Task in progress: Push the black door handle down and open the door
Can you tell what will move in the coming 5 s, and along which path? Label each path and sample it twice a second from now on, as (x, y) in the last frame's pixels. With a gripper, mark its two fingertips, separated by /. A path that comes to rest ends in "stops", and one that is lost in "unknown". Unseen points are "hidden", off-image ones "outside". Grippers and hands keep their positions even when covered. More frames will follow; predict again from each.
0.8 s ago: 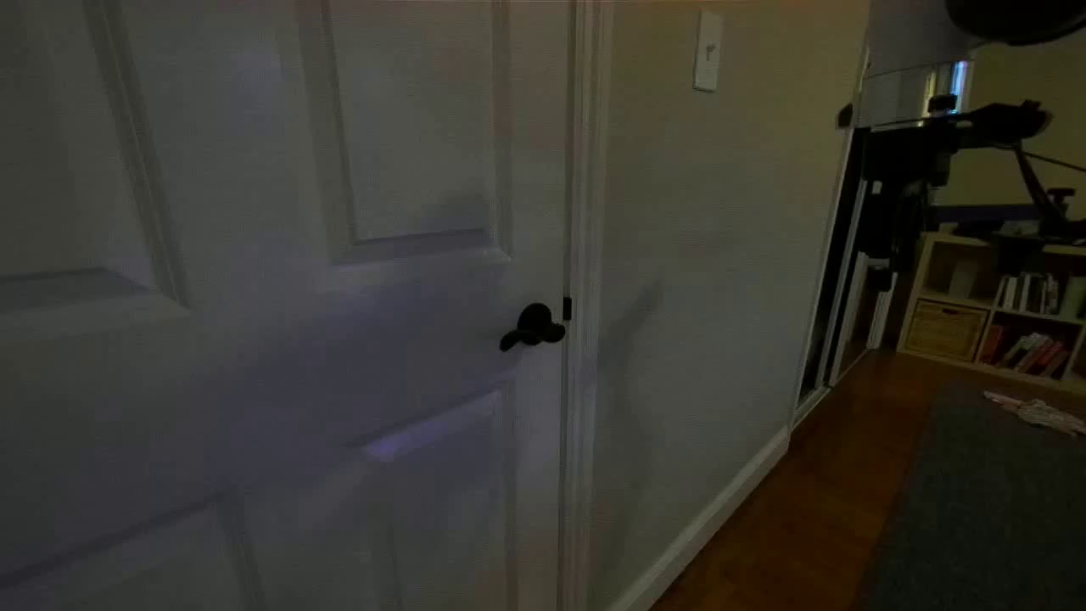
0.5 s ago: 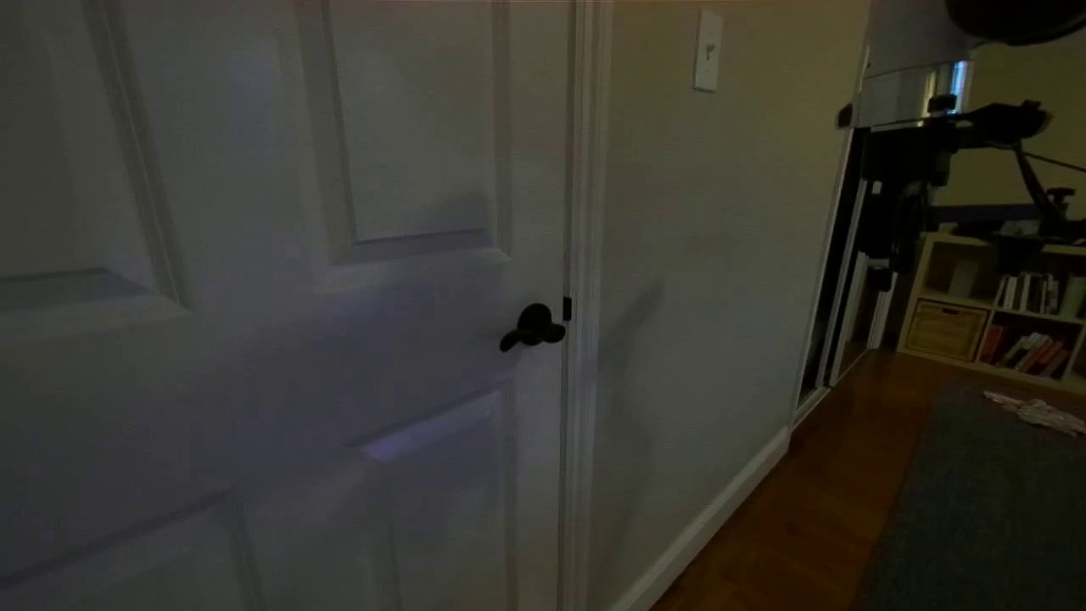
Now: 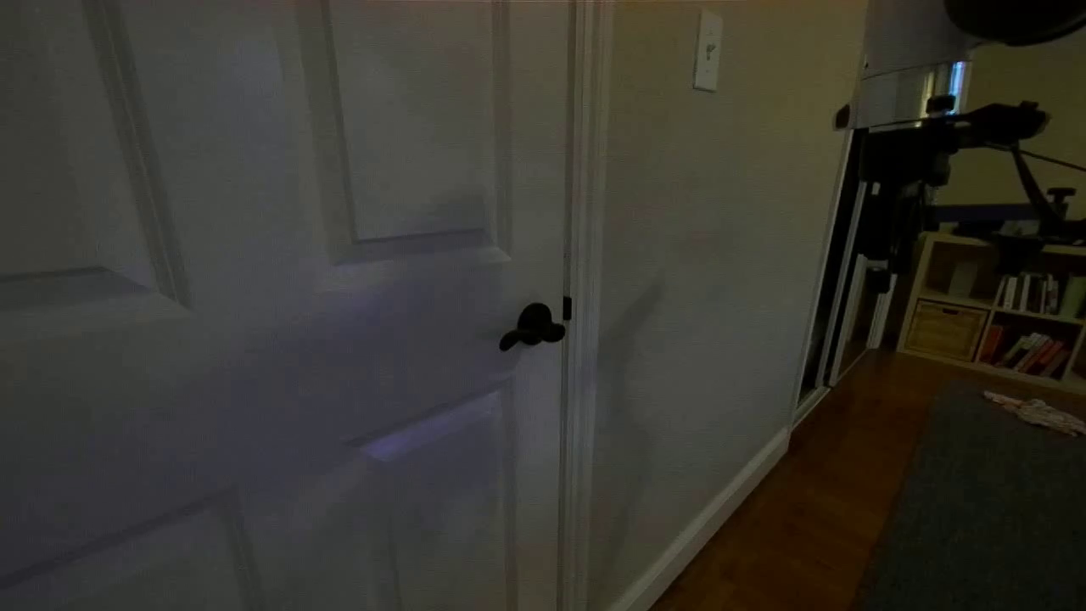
gripper: (896, 274)/(877, 291) (814, 303)/(792, 316) (718, 295)/(681, 297) (708, 289)/(670, 290) (695, 312)/(645, 310) (653, 345)/(584, 333) (597, 345)/(531, 318) (565, 365)/(507, 333) (545, 355)/(500, 324) (532, 346)/(506, 327) (530, 350)/(513, 337)

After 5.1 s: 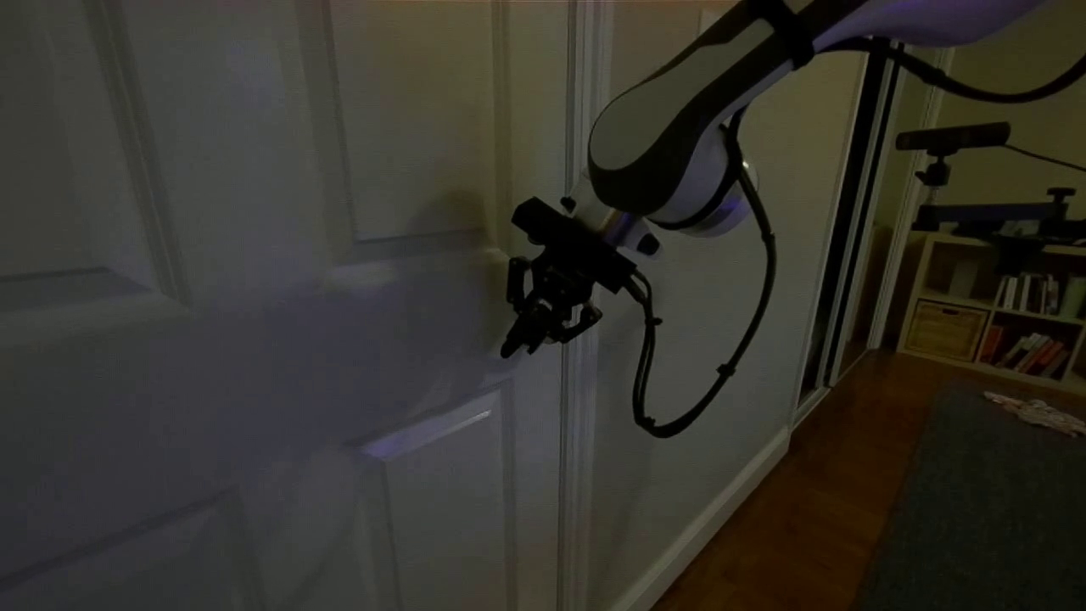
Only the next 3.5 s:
black lever door handle: (535, 331) (544, 348) (551, 351) (582, 362) (640, 384) (661, 394) (668, 399) (672, 402)
white panelled door: (283, 305) (289, 305) (295, 305) (316, 304) (347, 303) (359, 302) stops
gripper: (530, 352)/(513, 339) (532, 387)/(525, 382) (536, 389)/(532, 386) (573, 407)/(568, 404) (647, 442)/(609, 425) (731, 437)/(652, 410) (716, 289)/(654, 251) (777, 267)/(747, 227)

